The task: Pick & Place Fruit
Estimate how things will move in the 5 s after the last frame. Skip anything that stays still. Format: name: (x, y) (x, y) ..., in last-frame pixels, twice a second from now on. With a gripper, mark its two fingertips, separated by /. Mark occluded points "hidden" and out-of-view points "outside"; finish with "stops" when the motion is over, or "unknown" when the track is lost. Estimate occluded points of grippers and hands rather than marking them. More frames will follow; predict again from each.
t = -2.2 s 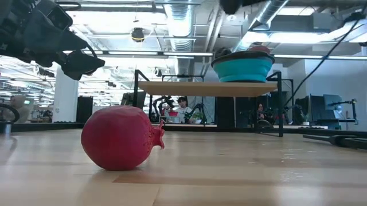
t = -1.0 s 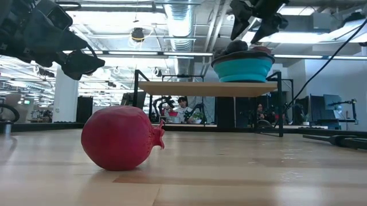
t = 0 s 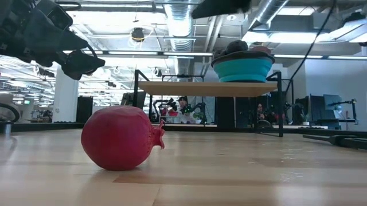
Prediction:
red pomegranate: (119, 138) (119, 138) (119, 138) (119, 139) (122, 139) (143, 139) (174, 138) (175, 139) (132, 143) (89, 146) (62, 153)
robot's left gripper: (105, 62)/(88, 46) (105, 62)/(89, 45) (105, 62)/(90, 45) (105, 62)/(90, 45) (105, 62)/(90, 45) (105, 63)/(90, 46) (105, 64)/(90, 46) (105, 64)/(91, 46) (105, 64)/(90, 46) (92, 15)/outside (104, 56)/(68, 37)
robot's right gripper: outside/(191, 17) (102, 26)/(121, 60) (81, 65)/(99, 87) (109, 105)/(123, 112) (143, 95)/(151, 103) (113, 54)/(118, 100) (130, 139)/(139, 147) (179, 164)/(181, 163) (173, 114)/(176, 124) (136, 9)/(140, 41) outside

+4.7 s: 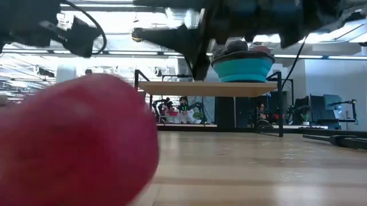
red pomegranate: (72, 148) (65, 155) (71, 157) (75, 158) (79, 158) (83, 159) (166, 147) (223, 136) (228, 135) stops
robot's left gripper: (100, 30)/(61, 9) (105, 55)/(70, 36) (106, 54)/(74, 32) stops
robot's right gripper: (133, 6)/(136, 35) outside outside/(62, 5) (113, 84)/outside (57, 140)/outside (87, 152)/(20, 134) (178, 141)/(155, 141) (188, 151)/(182, 149) (190, 132)/(181, 134) (235, 127)/(218, 127) (224, 137)/(217, 135)

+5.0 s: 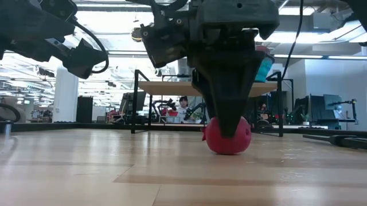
red pomegranate: (228, 135) (218, 51) (225, 1) (252, 9) (251, 39) (248, 50) (248, 52) stops
black-handled can opener: (343, 141) (343, 141) (343, 141) (343, 141) (343, 141) (343, 141) (343, 141) (343, 141) (343, 141) (332, 133) (277, 91)
robot's right gripper: (224, 137)/(217, 135) (217, 109)/(214, 107) outside (245, 15)/(255, 14) (242, 38)/(252, 40) (234, 48)/(246, 50) (227, 20)/(242, 26) (246, 8)/(257, 28) outside outside outside

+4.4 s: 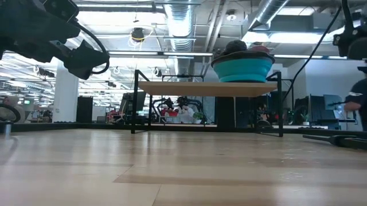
black-handled can opener: (343, 141) (288, 99) (233, 58) (187, 27) (176, 34) (160, 58) (159, 67) (163, 72) (166, 77) stops
robot's left gripper: (108, 58)/(80, 34) (108, 58)/(80, 34) (108, 58)/(80, 33) (99, 39)/(64, 7) (91, 20)/outside (92, 23)/outside (92, 28)/outside (92, 30)/outside (92, 30)/outside (92, 30)/outside (94, 31)/outside
robot's right gripper: outside outside (321, 134)/(331, 139) (171, 13)/(177, 24) (169, 24)/(174, 30) (151, 57)/(156, 61) (160, 76)/(166, 78) (161, 76)/(169, 79) (161, 73)/(173, 77) (142, 24)/(152, 30) outside

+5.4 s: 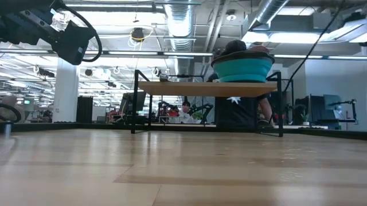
robot's left gripper: (94, 31)/outside (97, 33)/(61, 2) (119, 47)/(101, 24) (124, 49)/(120, 37) (102, 38)/(94, 25) (104, 51)/(95, 39) (98, 45)/(84, 35) (99, 50)/(86, 44) (100, 54)/(88, 49) (101, 62)/(88, 57) (102, 60)/(89, 56)
robot's right gripper: outside outside outside/(290, 6) (309, 20)/(297, 28) (309, 40)/(297, 47) (309, 46)/(297, 53) (309, 46)/(297, 53) (309, 46)/(297, 53) (309, 46)/(297, 53) (299, 59)/(291, 63) (293, 48)/(293, 48)

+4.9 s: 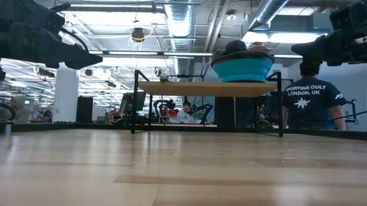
robot's left gripper: (102, 61)/(89, 56) (102, 60)/(89, 56) (102, 60)/(89, 55) (100, 59)/(87, 55) (95, 49)/(92, 46) (93, 48)/(93, 48) (91, 46)/(91, 46) (89, 45)/(89, 44) (90, 42)/(90, 42) stops

